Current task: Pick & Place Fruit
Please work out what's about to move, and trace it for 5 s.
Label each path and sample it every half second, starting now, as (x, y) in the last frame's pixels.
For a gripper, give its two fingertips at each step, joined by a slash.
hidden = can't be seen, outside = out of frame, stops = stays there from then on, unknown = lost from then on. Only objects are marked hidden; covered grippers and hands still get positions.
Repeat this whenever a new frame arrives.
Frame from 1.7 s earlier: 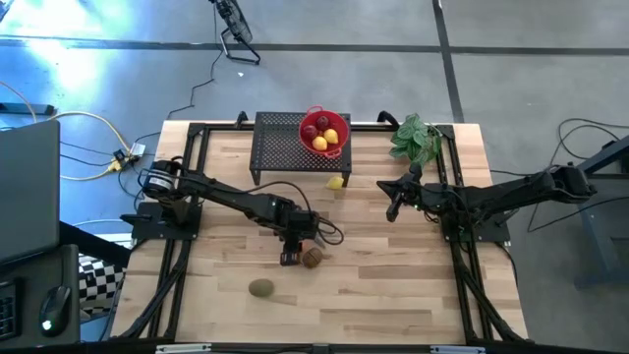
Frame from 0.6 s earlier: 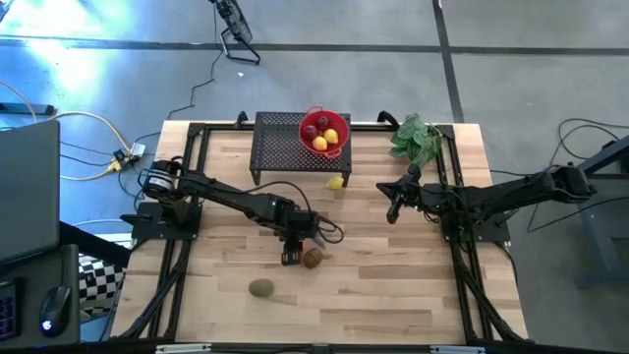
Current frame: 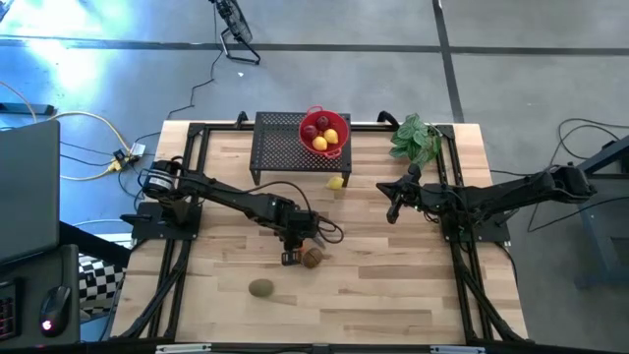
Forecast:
small red-orange fruit: hidden hidden hidden (329, 165) (333, 127) (339, 122) (338, 124) (336, 125) hidden hidden hidden
robot's left gripper: (302, 242)/(302, 244) (302, 244)/(302, 244) (303, 226)/(303, 226) (325, 173)/(325, 173) (327, 117)/(327, 117) (335, 116)/(335, 116) (333, 120)/(333, 120) (329, 122)/(329, 122) (330, 116)/(334, 122) (336, 110)/(342, 116) (347, 130)/(349, 132)

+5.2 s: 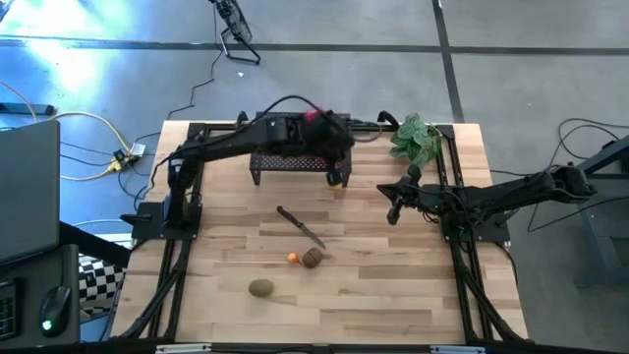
robot's left gripper: (347, 148)/(347, 148) (339, 203)/(339, 203) (320, 241)/(320, 241) (313, 249)/(313, 249) (312, 249)/(315, 253) (307, 243)/(319, 258) (308, 239)/(320, 255) (308, 240)/(320, 256) (305, 246)/(317, 262) (308, 250)/(319, 266) (309, 253)/(319, 269)

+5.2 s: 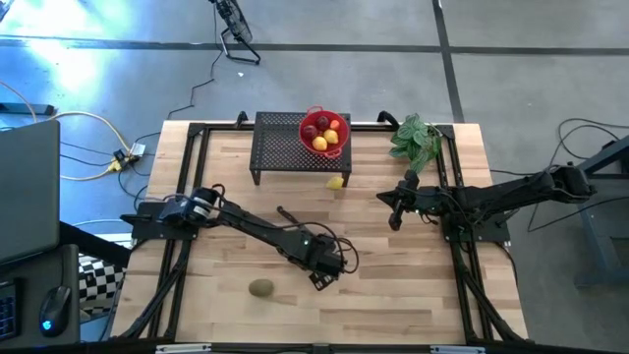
robot's left gripper: (309, 253)/(319, 269) (309, 249)/(318, 266) (313, 247)/(318, 265) (317, 246)/(317, 265) (322, 250)/(321, 269) (322, 250)/(321, 269) (321, 250)/(321, 268) (321, 252)/(321, 267) (321, 252)/(321, 267) (322, 251)/(322, 266) (333, 221)/(333, 237)

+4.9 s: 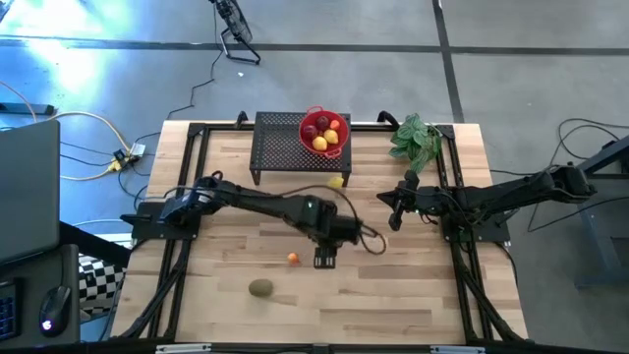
brown kiwi: hidden (338, 157) (335, 133) hidden hidden hidden hidden hidden hidden hidden hidden
robot's left gripper: (332, 231)/(332, 247) (330, 169)/(333, 186) (326, 117)/(335, 131) (325, 116)/(335, 127) (323, 123)/(334, 134) (319, 126)/(330, 136) (318, 126)/(329, 136) (318, 125)/(331, 136) (320, 124)/(333, 136) (325, 111)/(339, 122) (329, 121)/(339, 132)

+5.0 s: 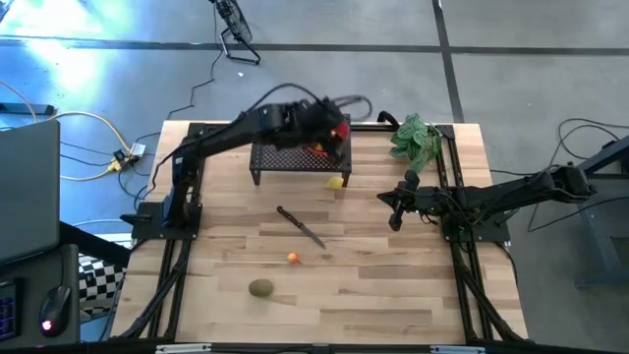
robot's left gripper: (329, 121)/(339, 132) (325, 175)/(327, 178) (309, 216)/(309, 216) (326, 245)/(326, 245) (325, 235)/(325, 235) (334, 227)/(334, 227) (316, 209)/(316, 209) (317, 198)/(317, 198) (319, 195)/(319, 195) (325, 188)/(325, 188) (327, 183)/(327, 183)

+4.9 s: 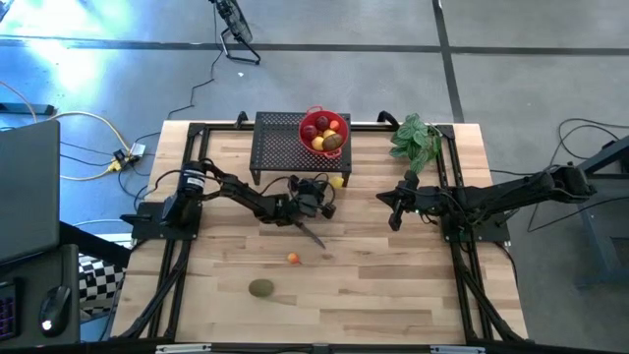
robot's left gripper: (327, 183)/(327, 183) (329, 185)/(329, 185) (324, 183)/(324, 183) (326, 183)/(326, 183) (331, 197)/(331, 197) (324, 178)/(324, 178) (327, 179)/(327, 179) (331, 182)/(331, 182) stops

